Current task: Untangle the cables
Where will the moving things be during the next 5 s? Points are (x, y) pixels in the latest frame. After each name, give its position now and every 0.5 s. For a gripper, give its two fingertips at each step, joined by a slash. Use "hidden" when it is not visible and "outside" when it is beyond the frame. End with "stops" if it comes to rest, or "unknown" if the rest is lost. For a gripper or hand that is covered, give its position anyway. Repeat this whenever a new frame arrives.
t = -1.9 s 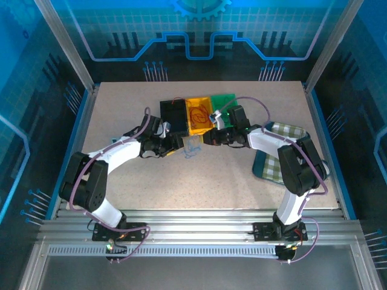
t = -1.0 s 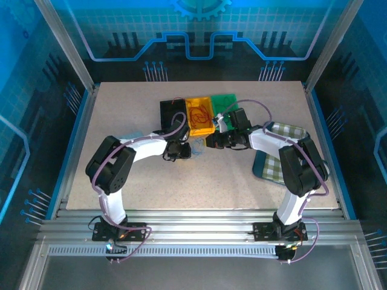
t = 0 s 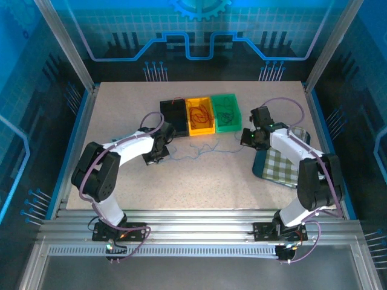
blue cable: (221, 145) (249, 143) (249, 123) (200, 77) (175, 98) (176, 108) (174, 117) (176, 120) stops
blue cable: (179, 155) (151, 162) (161, 158) (164, 159) (164, 159) (164, 159) (164, 159) (164, 156) (167, 122) (172, 111) (174, 118)
robot's left gripper: (154, 158)/(154, 158) (137, 157)/(137, 157) (150, 156)/(151, 155) (154, 159)/(155, 159) (154, 162)/(154, 161) (154, 162)/(154, 162) (153, 162)/(153, 162) (154, 157)/(155, 156) (156, 123)/(157, 123) (162, 109)/(162, 109) (164, 108)/(164, 107)
robot's right gripper: (246, 141)/(246, 141) (275, 133)/(275, 133) (253, 111)/(253, 111) (216, 69)/(216, 69) (184, 84)/(184, 84) (179, 93)/(180, 93) (176, 114)/(176, 114) (176, 111)/(183, 109) (204, 114)/(211, 113) (211, 112)/(218, 111) (213, 115)/(220, 114)

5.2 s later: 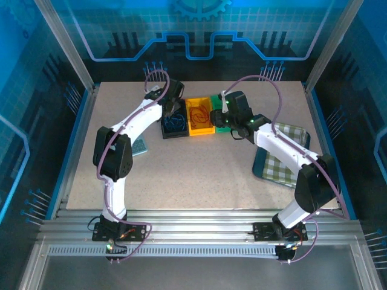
red cable: (193, 111) (193, 111) (193, 111) (193, 111) (193, 111) (193, 111) (193, 111) (193, 111) (194, 112) (196, 113) (200, 123)
robot's left gripper: (157, 114)/(169, 105) (153, 112)/(167, 102) (152, 132)/(165, 121) (171, 99)/(181, 89) (177, 100)/(183, 90) (179, 102)/(182, 97) (180, 100)/(182, 98) (181, 99)/(181, 99) (186, 100)/(186, 100) (194, 100)/(194, 100) (200, 110)/(200, 110)
robot's right gripper: (213, 115)/(220, 114) (205, 113)/(212, 112) (186, 99)/(192, 98) (194, 120)/(200, 119) (201, 117)/(207, 116) (203, 115)/(208, 115) (203, 116)/(209, 116) (206, 117)/(211, 117) (207, 120)/(212, 120) (209, 124)/(215, 124) (216, 121)/(221, 122)

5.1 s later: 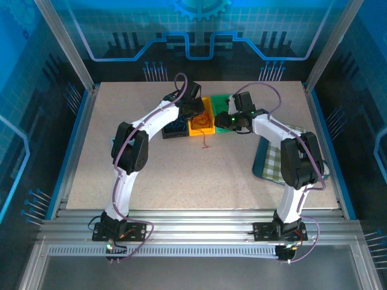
red cable: (201, 126) (200, 128) (200, 128) (200, 128) (200, 128) (200, 128) (200, 128) (200, 123) (198, 112) (198, 114) (198, 116)
robot's left gripper: (199, 111)/(199, 111) (199, 118)/(199, 118) (199, 113)/(202, 112) (195, 107)/(202, 103) (172, 118)/(178, 112) (173, 118)/(178, 112) (172, 120)/(178, 114) (171, 122)/(177, 116) (168, 123)/(174, 117) (165, 124)/(171, 117) (165, 124)/(171, 117)
robot's right gripper: (216, 123)/(221, 124) (217, 127)/(222, 128) (216, 126)/(222, 127) (207, 132)/(213, 132) (201, 149)/(208, 147) (201, 150)/(208, 148) (203, 151)/(207, 149) (204, 145)/(204, 145) (198, 118)/(199, 118) (196, 127)/(198, 127) (195, 120)/(201, 121)

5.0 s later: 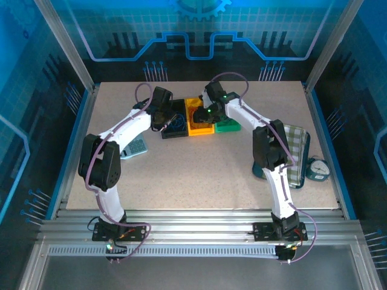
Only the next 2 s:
robot's left gripper: (165, 124)/(171, 117) (159, 128)/(168, 118) (116, 138)/(135, 126) (105, 148)/(125, 140) (116, 137)/(136, 132)
robot's right gripper: (195, 122)/(200, 122) (210, 118)/(220, 118) (239, 118)/(260, 116) (251, 138)/(272, 135) (253, 137)/(273, 135)

